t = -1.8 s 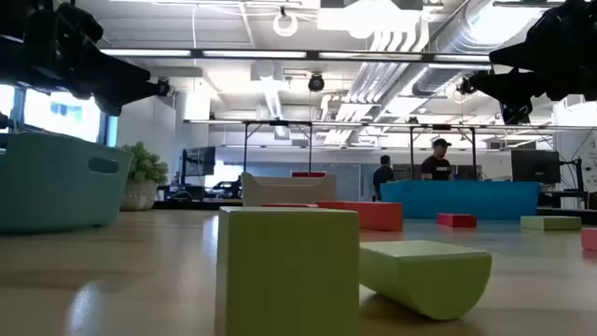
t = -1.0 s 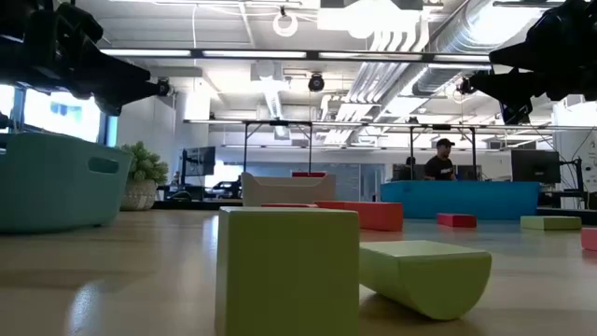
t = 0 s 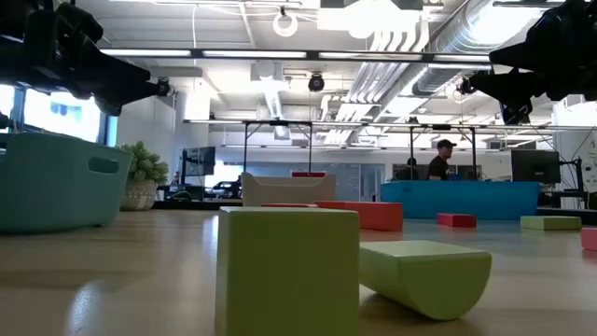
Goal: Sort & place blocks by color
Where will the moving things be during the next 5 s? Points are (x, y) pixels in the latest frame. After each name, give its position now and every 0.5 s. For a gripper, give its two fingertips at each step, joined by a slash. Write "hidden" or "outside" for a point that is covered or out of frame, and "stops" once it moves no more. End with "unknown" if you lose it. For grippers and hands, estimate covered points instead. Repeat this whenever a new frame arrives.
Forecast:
robot's right gripper: (486, 64)/(468, 85) (486, 64)/(468, 85) (486, 64)/(468, 85) (484, 64)/(468, 85) (484, 63)/(468, 86) (483, 16)/(467, 46) outside/(478, 5) (449, 3)/(457, 25) (424, 56)/(439, 77) (423, 132)/(446, 147) (428, 174)/(456, 184)

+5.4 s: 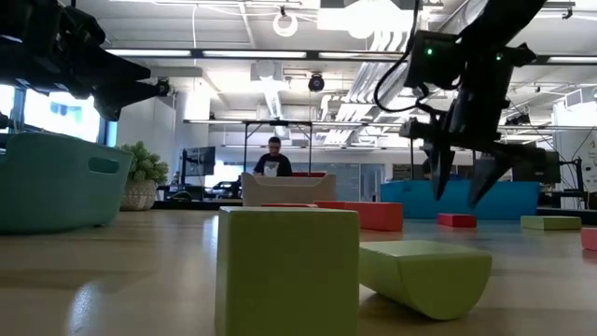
small red block: (456, 220) (460, 220) (463, 220) (444, 199) (413, 152) (422, 142) (435, 165) hidden hidden hidden hidden
robot's left gripper: (162, 92)/(155, 78) (162, 92)/(155, 78) (162, 92)/(155, 78) (164, 77)/(156, 60) (164, 76)/(157, 61) (164, 70)/(157, 48) (164, 68)/(157, 42) (163, 68)/(156, 40) (157, 54)/(151, 27) (140, 52)/(135, 27) (122, 54)/(108, 21)
robot's right gripper: (439, 203)/(468, 209) (443, 223)/(474, 226) (455, 226)/(469, 228) (429, 203)/(443, 206) (393, 137)/(404, 138) (416, 140)/(426, 139) (425, 175)/(434, 174) (420, 196)/(435, 193) (396, 170)/(415, 169) (361, 119)/(379, 120) (347, 87)/(365, 92)

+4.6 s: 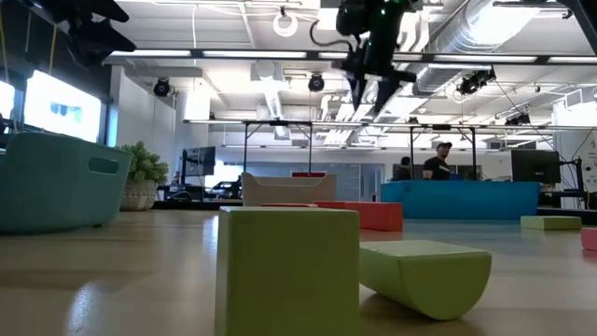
robot's left gripper: (138, 50)/(132, 24) (108, 56)/(91, 19) outside outside outside outside outside outside outside outside outside
robot's right gripper: (355, 109)/(374, 111) (348, 87)/(366, 92) (358, 92)/(376, 95) (358, 92)/(376, 95) (359, 92)/(376, 95) (358, 91)/(376, 94) (358, 92)/(375, 94) (358, 92)/(375, 94) (358, 92)/(376, 95) (359, 92)/(375, 95) (373, 95)/(387, 96)

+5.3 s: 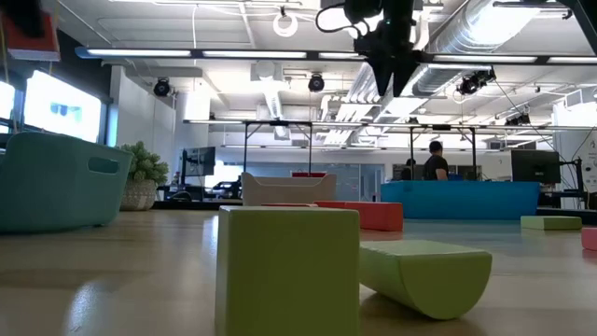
orange-red block: (31, 36) (64, 65) (34, 105) hidden hidden hidden hidden hidden hidden hidden hidden
robot's left gripper: (55, 56)/(54, 50) (76, 79)/(74, 81) (43, 115)/(41, 116) (21, 163)/(18, 162) (40, 176)/(36, 175) (60, 165)/(55, 162) (79, 143)/(77, 136) (85, 141)/(87, 134) (85, 140)/(91, 132) (93, 138)/(99, 128) (93, 138)/(99, 128)
robot's right gripper: (383, 96)/(396, 97) (384, 92)/(395, 93) (379, 86)/(388, 87) (373, 80)/(386, 86) (369, 65)/(384, 75) (402, 85)/(408, 91) (507, 97)/(510, 107) outside outside outside outside

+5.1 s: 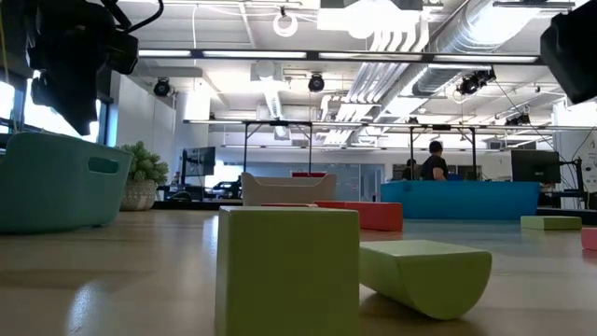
flat green block: hidden hidden (440, 163) (376, 152) (305, 139) (303, 144) (315, 157) (317, 161) hidden hidden hidden
robot's left gripper: (93, 138)/(99, 128) (94, 138)/(101, 128) (97, 138)/(103, 128) (109, 137)/(116, 129) (110, 136)/(116, 129) (146, 122)/(155, 114) (189, 99)/(199, 89) (190, 104)/(200, 94) (190, 104)/(197, 94) (164, 118)/(175, 98) (85, 97)/(100, 62)
robot's right gripper: outside outside (513, 189)/(511, 189) (345, 149)/(352, 153) (284, 133)/(292, 138) (299, 137)/(305, 139) (307, 156)/(314, 157) (307, 157)/(317, 160) (307, 120)/(320, 127) (308, 62)/(321, 75) (322, 53)/(334, 67)

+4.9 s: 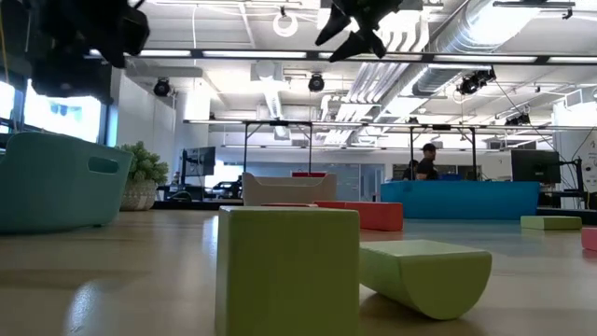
robot's left gripper: (112, 105)/(126, 74) outside outside outside outside outside outside (155, 53)/(162, 34) (234, 21)/(236, 2) (227, 9)/outside (237, 9)/outside
robot's right gripper: (317, 47)/(329, 62) (337, 67)/(348, 79) (338, 67)/(349, 79) (339, 68)/(350, 80) (339, 68)/(350, 80) (339, 68)/(350, 80) (337, 65)/(348, 78) (332, 38)/(337, 61) (314, 4)/(309, 23) outside/(285, 0) outside

